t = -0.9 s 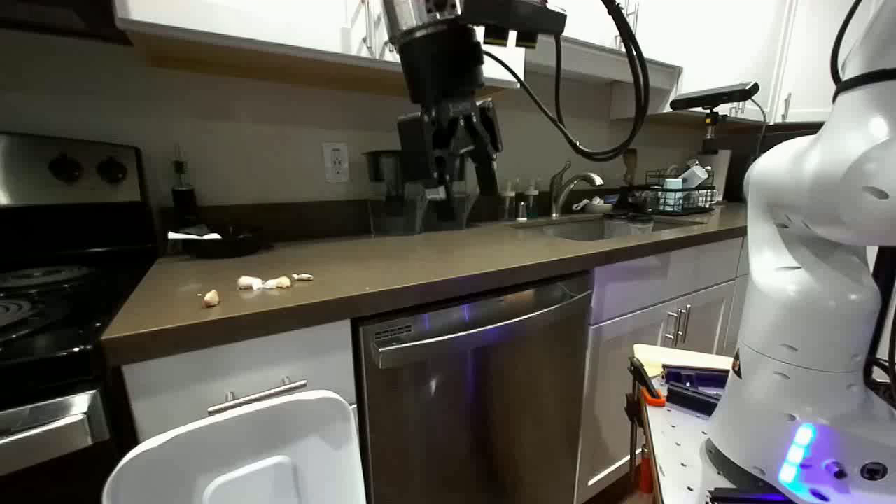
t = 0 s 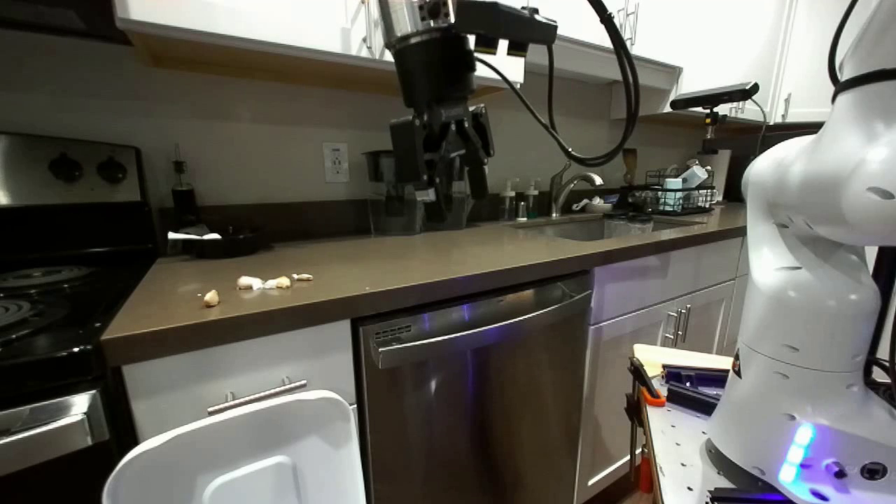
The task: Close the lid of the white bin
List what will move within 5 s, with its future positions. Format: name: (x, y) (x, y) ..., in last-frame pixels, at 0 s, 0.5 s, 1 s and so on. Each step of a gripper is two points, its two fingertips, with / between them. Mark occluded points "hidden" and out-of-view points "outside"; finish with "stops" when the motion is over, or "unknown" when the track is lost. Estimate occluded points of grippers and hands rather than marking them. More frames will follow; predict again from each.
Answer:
white bin lid: (241, 470) (241, 470) (241, 470) (241, 470) (241, 470) (241, 470) (241, 470) (243, 477) (250, 486) (276, 495) hidden
black robot gripper: (437, 221)/(480, 197) (353, 274)/(397, 250) (279, 315)/(330, 289) (250, 345)/(287, 327) (239, 371)/(257, 361) (236, 389)/(249, 382) (234, 407)/(241, 403) (222, 432)/(229, 427) (218, 458)/(225, 453) (225, 491)/(232, 488) outside

